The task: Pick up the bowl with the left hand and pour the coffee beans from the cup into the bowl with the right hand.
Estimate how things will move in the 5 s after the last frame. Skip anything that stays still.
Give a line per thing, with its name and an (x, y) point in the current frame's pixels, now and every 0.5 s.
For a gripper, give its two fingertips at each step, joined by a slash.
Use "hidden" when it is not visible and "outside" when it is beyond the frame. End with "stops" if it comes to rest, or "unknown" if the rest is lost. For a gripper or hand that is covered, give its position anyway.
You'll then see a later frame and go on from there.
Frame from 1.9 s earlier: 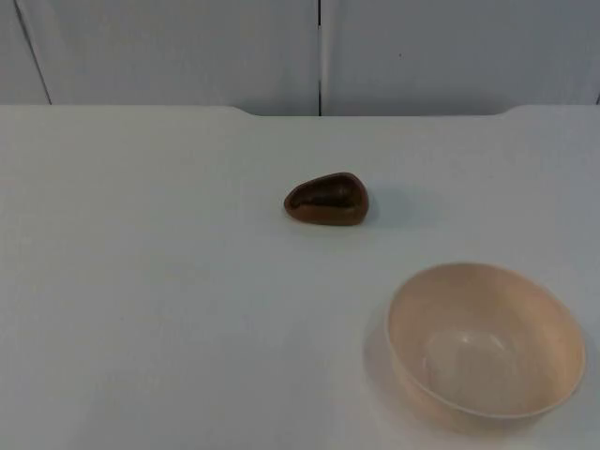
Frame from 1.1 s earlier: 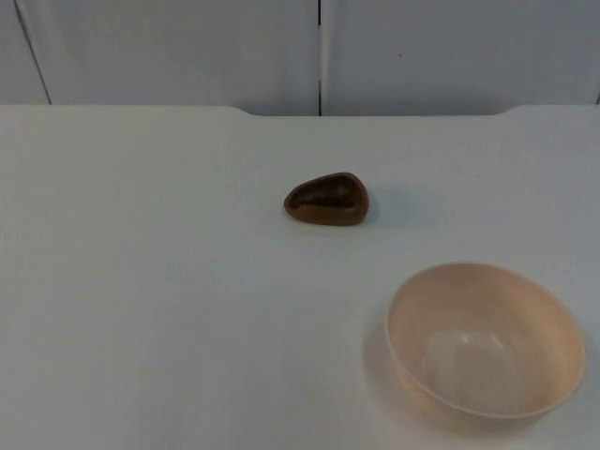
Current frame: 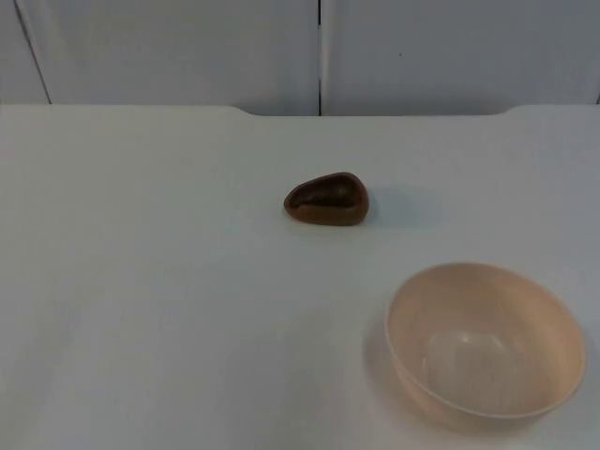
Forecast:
robot's left gripper: outside outside/(46, 107) outside/(61, 113) outside/(61, 54) (117, 173)/(209, 151) (217, 219)/(312, 210) (246, 278)/(343, 267) (295, 318)/(395, 319) (309, 327)/(403, 320) (320, 338)/(409, 328) (348, 339)/(425, 332)

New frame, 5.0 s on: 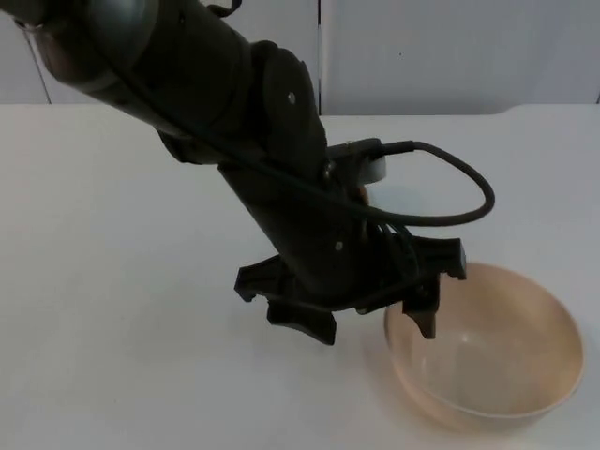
pink plastic bowl: (485, 343) (480, 344) (462, 340) (394, 290) (272, 265) (219, 263) (187, 262) (192, 261) (192, 264) stops
robot's left gripper: (348, 339)/(425, 332) (374, 334)/(397, 332) (381, 341)/(383, 341) (315, 264)/(316, 263) (172, 260)/(174, 259) (95, 263)/(97, 262) (94, 263)/(96, 262) (99, 263)/(101, 262) (98, 267)/(100, 266) stops

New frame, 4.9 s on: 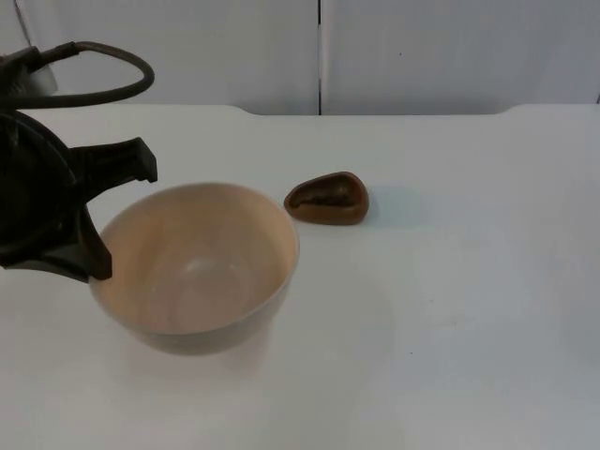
brown wooden cup: (327, 199) (327, 199) (327, 199) (327, 199) (327, 199) (327, 199) (327, 199) (327, 199) (333, 197) (336, 191) (369, 189)
robot's right gripper: outside outside outside (434, 72)/(519, 62) (385, 79)/(456, 74) (369, 149)/(434, 142) (355, 170)/(409, 163) (353, 192)/(395, 185) (358, 188)/(382, 184) (365, 183)/(370, 182) (395, 180)/(400, 178)

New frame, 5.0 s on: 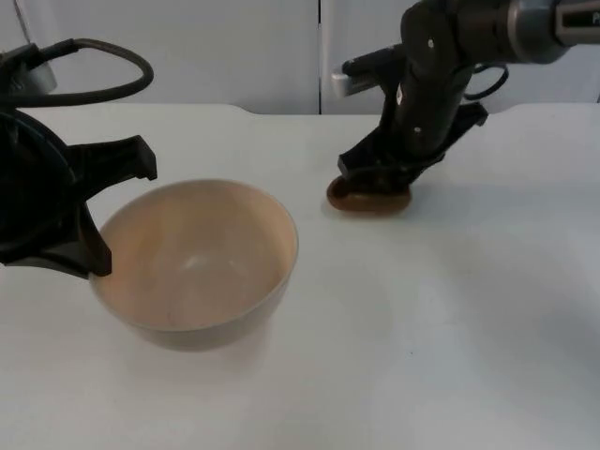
brown wooden cup: (369, 189) (397, 125) (386, 90) (364, 69) (317, 74) (283, 82) (282, 87) (280, 96) (271, 110) (246, 67) (241, 22)
robot's right gripper: (395, 180)/(400, 178) (426, 115)/(431, 113) (441, 55)/(446, 52) (395, 42)/(401, 39) (348, 36)/(354, 32) (302, 39)/(308, 33) (307, 41)/(313, 35) (315, 63)/(321, 58) (289, 62)/(295, 56) outside outside

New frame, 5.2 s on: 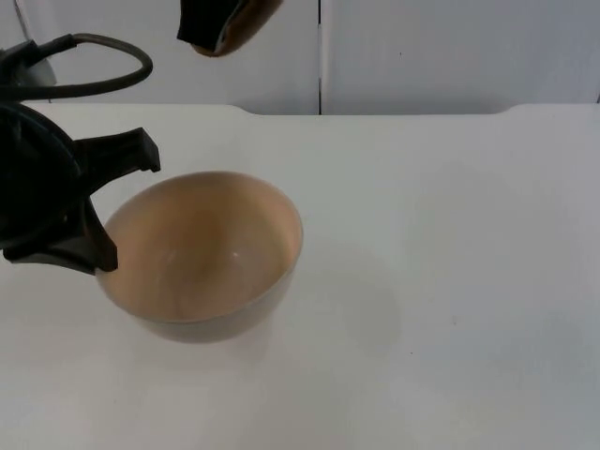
brown wooden cup: (239, 4) hidden hidden hidden hidden hidden hidden hidden hidden (236, 0) (289, 11)
coffee beans: hidden hidden (221, 278) (216, 289) (210, 294) stops

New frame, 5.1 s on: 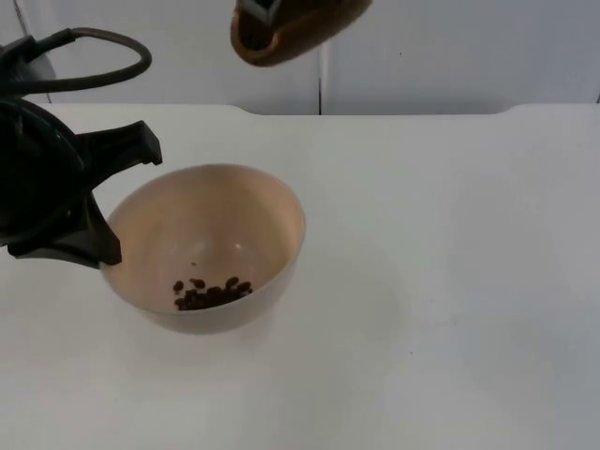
pink plastic bowl: (203, 248) (202, 249) (199, 254) (199, 281) (193, 296) (182, 302) (171, 308) (167, 311) stops
brown wooden cup: (302, 13) (331, 22) (387, 103) (468, 227) (500, 287) (498, 306) (497, 324) (495, 332) stops
coffee beans: (212, 295) (212, 295) (207, 301) (203, 326) (196, 340) (188, 345) (180, 350) stops
robot's left gripper: (110, 257)/(111, 256) (110, 257)/(111, 256) (106, 258)/(108, 257) (113, 279)/(114, 279) (114, 298)/(115, 298) (105, 297)/(106, 296) (94, 294)/(96, 294) (62, 294)/(124, 289) (56, 243)/(120, 236) outside/(44, 27) outside
robot's right gripper: outside outside (421, 81)/(427, 78) (515, 215)/(521, 212) (543, 279)/(549, 276) (526, 313)/(532, 310) (526, 320)/(532, 318) (519, 323)/(539, 316) (497, 284)/(557, 266) outside outside

